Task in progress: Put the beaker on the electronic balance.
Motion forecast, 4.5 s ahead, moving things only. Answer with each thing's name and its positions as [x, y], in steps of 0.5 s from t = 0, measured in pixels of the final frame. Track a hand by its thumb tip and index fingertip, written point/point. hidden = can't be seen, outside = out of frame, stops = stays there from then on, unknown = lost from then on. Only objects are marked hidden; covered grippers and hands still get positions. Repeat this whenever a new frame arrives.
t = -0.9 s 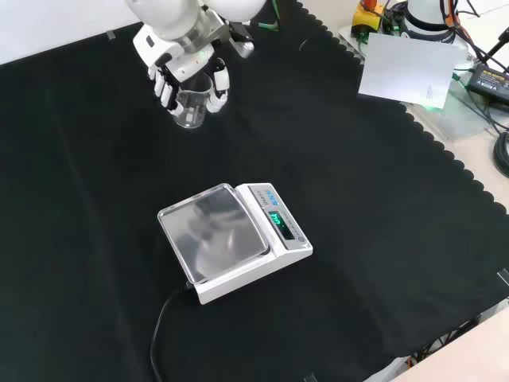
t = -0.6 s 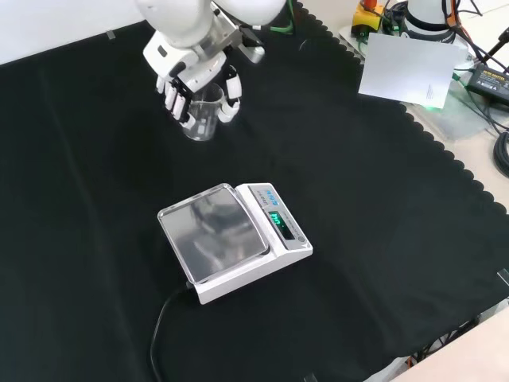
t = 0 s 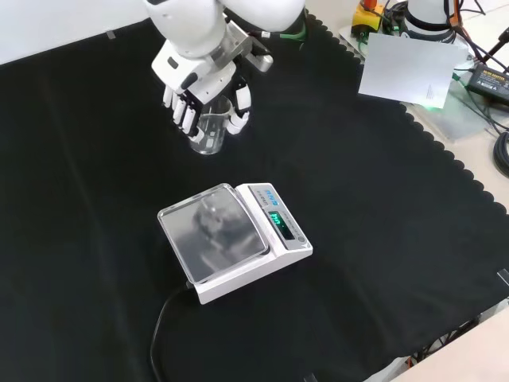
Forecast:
clear beaker: [211, 126] [221, 135] [224, 158] [235, 174] [247, 189] [231, 195] [216, 201] [206, 209] [213, 216] [217, 219]
white robot hand: [228, 127]/[200, 138] [238, 135]/[211, 148] [243, 157]/[214, 173] [254, 170]/[225, 189] [266, 183]/[237, 206] [251, 191]/[221, 211] [235, 198]/[205, 216] [223, 207]/[193, 223] [230, 215]/[199, 233] [249, 212]/[193, 247]

